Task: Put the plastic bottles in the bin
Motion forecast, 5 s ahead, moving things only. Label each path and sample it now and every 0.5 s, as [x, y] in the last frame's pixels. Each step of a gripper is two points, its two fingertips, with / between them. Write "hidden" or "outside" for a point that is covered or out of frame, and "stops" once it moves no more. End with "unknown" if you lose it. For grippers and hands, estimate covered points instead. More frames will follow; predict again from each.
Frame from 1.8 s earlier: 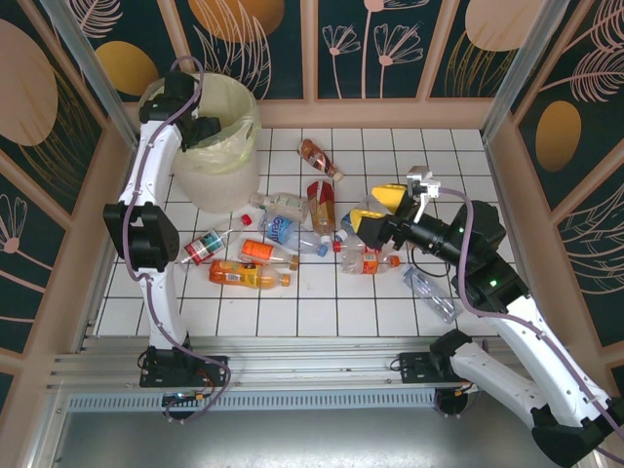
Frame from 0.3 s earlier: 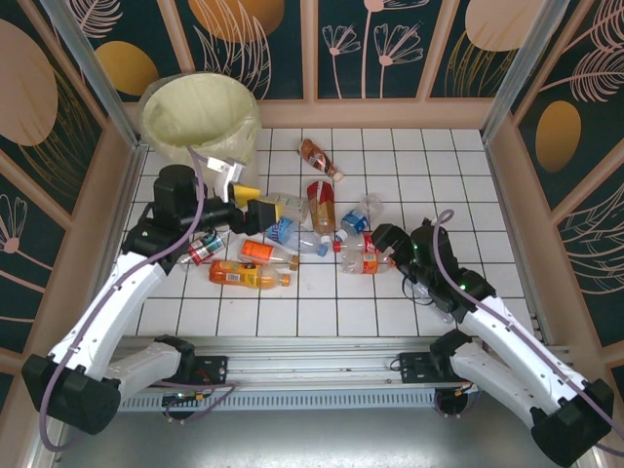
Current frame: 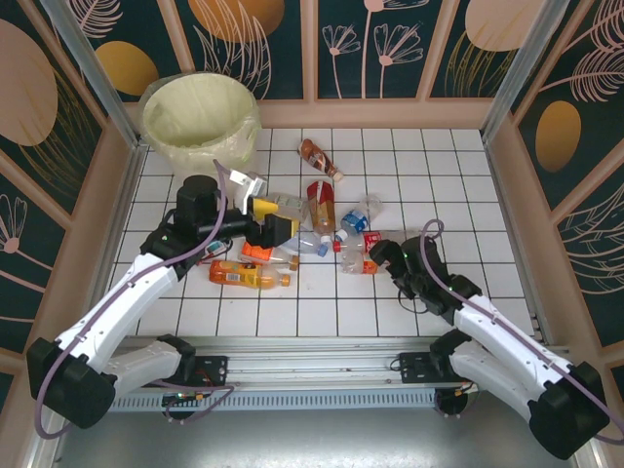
clear bottle with orange cap and label: [370, 262] [370, 262] [370, 262] [368, 264] [369, 265] [370, 265] [371, 266] [380, 271] [378, 270] [377, 268] [374, 243]
robot's left gripper: [278, 208]/[297, 222] [276, 208]/[297, 221] [277, 212]/[297, 224] [277, 212]/[298, 224] [278, 213]/[298, 225] [280, 215]/[301, 228] [282, 218]/[303, 230] [283, 218]/[303, 230] [287, 218]/[307, 227] [289, 217]/[309, 224] [307, 233]/[324, 236]
robot's right gripper: [376, 251]/[397, 274] [369, 257]/[388, 277] [371, 254]/[387, 273] [364, 253]/[384, 266] [368, 255]/[393, 265] [361, 254]/[388, 265] [362, 261]/[390, 265] [369, 259]/[393, 265] [367, 259]/[388, 263] [371, 261]/[388, 264] [369, 231]/[386, 233]

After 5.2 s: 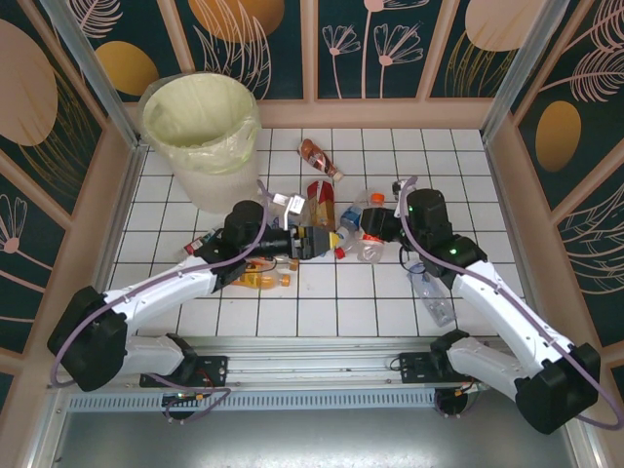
clear bottle with orange cap and label: [372, 230] [356, 214] [353, 212] [342, 192] [330, 173] [319, 153] [270, 102] [216, 93] [205, 100] hidden hidden
cola bottle with red cap and label: [374, 233] [378, 241] [381, 244] stops
robot's left gripper: [323, 237]/[337, 239] [344, 236]/[353, 238] [355, 234]/[359, 235] [355, 233]/[359, 234] [348, 221]/[357, 224] [316, 167]/[331, 172] [269, 111]/[289, 116] [206, 109]/[227, 110] [200, 122]/[219, 121] [206, 141]/[225, 140] [202, 139]/[231, 136]
robot's right gripper: [365, 215]/[380, 216] [348, 201]/[360, 201] [344, 200]/[355, 199] [344, 199]/[357, 198] [352, 206]/[376, 201] [370, 211]/[396, 198] [364, 213]/[389, 200] [357, 211]/[382, 200] [356, 216]/[381, 206] stops

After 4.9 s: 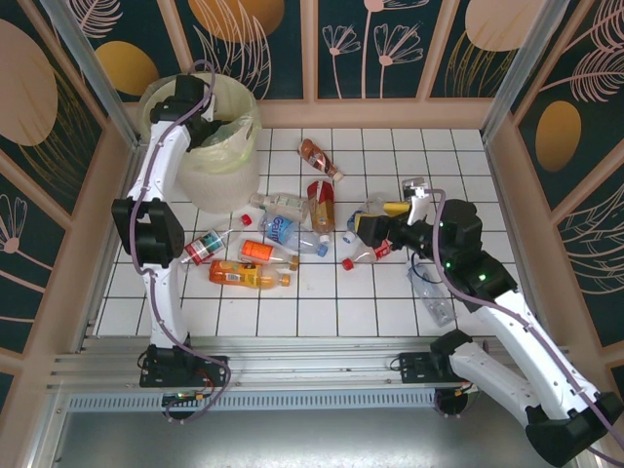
robot's left gripper: [203, 142]/[230, 139] [200, 120]/[232, 114] [196, 106]/[229, 100] [230, 181]/[249, 184] [246, 194]/[259, 205] stops
robot's right gripper: [357, 217]/[384, 207] [358, 216]/[385, 211] [357, 221]/[384, 219] [353, 218]/[378, 221] [359, 205]/[384, 213] [364, 203]/[387, 213] [357, 202]/[378, 211] [351, 195]/[373, 204] [350, 189]/[371, 197] [350, 192]/[373, 198] [355, 194]/[374, 197]

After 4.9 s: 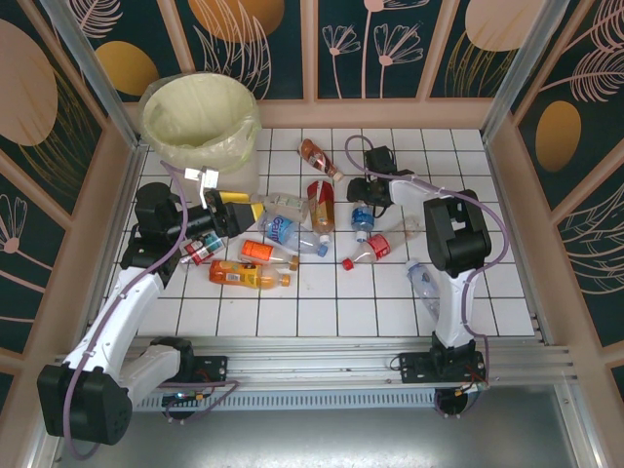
blue-label bottle with white cap: [363, 211] [366, 201] [359, 185] [343, 196] [340, 199] [341, 200] [332, 180] [284, 119] [228, 78] [202, 95] [201, 113]
cola bottle with red cap and label: [383, 245] [387, 249] [386, 247] [378, 241] [374, 234] stops
robot's left gripper: [248, 197]/[261, 206] [259, 203]/[272, 209] [292, 204]/[306, 210] [324, 196]/[334, 202] [339, 198]/[345, 204] [340, 199]/[345, 203] [328, 180]/[341, 186] [277, 123]/[297, 126] [216, 83]/[241, 84] [190, 100]/[214, 102] [194, 119]/[216, 122]
robot's right gripper: [354, 194]/[374, 197] [357, 179]/[376, 182] [347, 153]/[365, 154] [328, 161]/[341, 160] [326, 163]/[339, 161] [326, 164]/[341, 161] [340, 173]/[363, 165] [350, 195]/[370, 175] [349, 199]/[368, 180] [348, 199]/[369, 182] [346, 200]/[367, 185]

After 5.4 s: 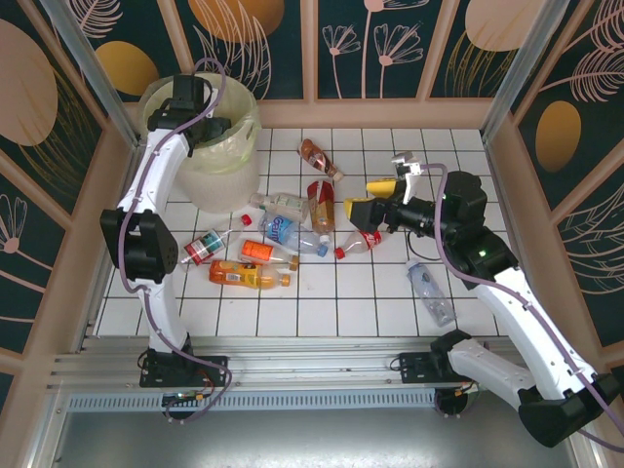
small brown coffee bottle: [319, 159] [319, 159] [319, 159] [319, 159] [319, 159] [319, 159] [319, 158] [320, 157] [321, 156] [324, 155] [334, 150]
robot's left gripper: [197, 126]/[221, 130] [199, 130]/[228, 134] [190, 110]/[226, 112] [196, 129]/[230, 134] [238, 196]/[254, 202] [250, 200]/[263, 209] stops
robot's right gripper: [346, 202]/[367, 187] [344, 204]/[365, 191] [344, 202]/[368, 191] [341, 201]/[364, 191] [347, 190]/[365, 185] [343, 170]/[359, 167] [338, 169]/[353, 165] [330, 172]/[345, 169] [329, 175]/[344, 170] [331, 173]/[339, 170] [343, 172]/[352, 170]

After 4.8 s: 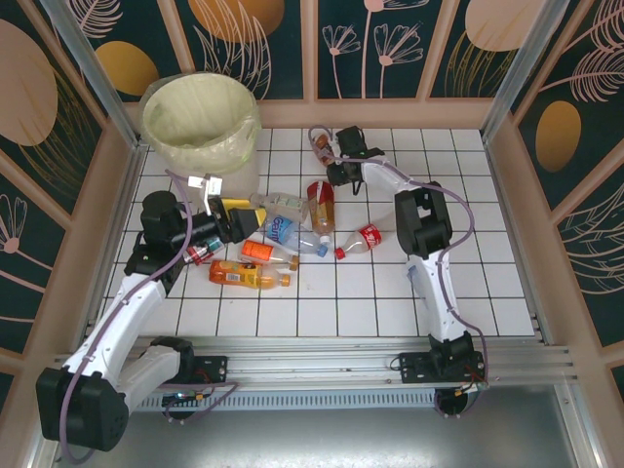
small brown coffee bottle: [326, 154] [344, 144] [324, 161] [307, 177] [305, 182] [303, 184] [297, 171] [265, 123] [217, 97] [209, 103] [217, 117]
robot's left gripper: [249, 203]/[264, 211] [246, 197]/[263, 200] [266, 187]/[280, 186] [288, 168]/[298, 166] [289, 165]/[298, 164] [290, 166]/[297, 165] [288, 156]/[297, 155] [243, 94]/[266, 97] [187, 72]/[213, 75] [189, 73]/[213, 78] [204, 99]/[229, 106]
robot's right gripper: [334, 176]/[343, 173] [351, 166]/[360, 165] [333, 181]/[340, 179] [318, 212]/[323, 210] [316, 213]/[321, 210] [313, 217]/[317, 214] [311, 218]/[322, 211] [327, 217]/[344, 202] [344, 218]/[364, 197] stops

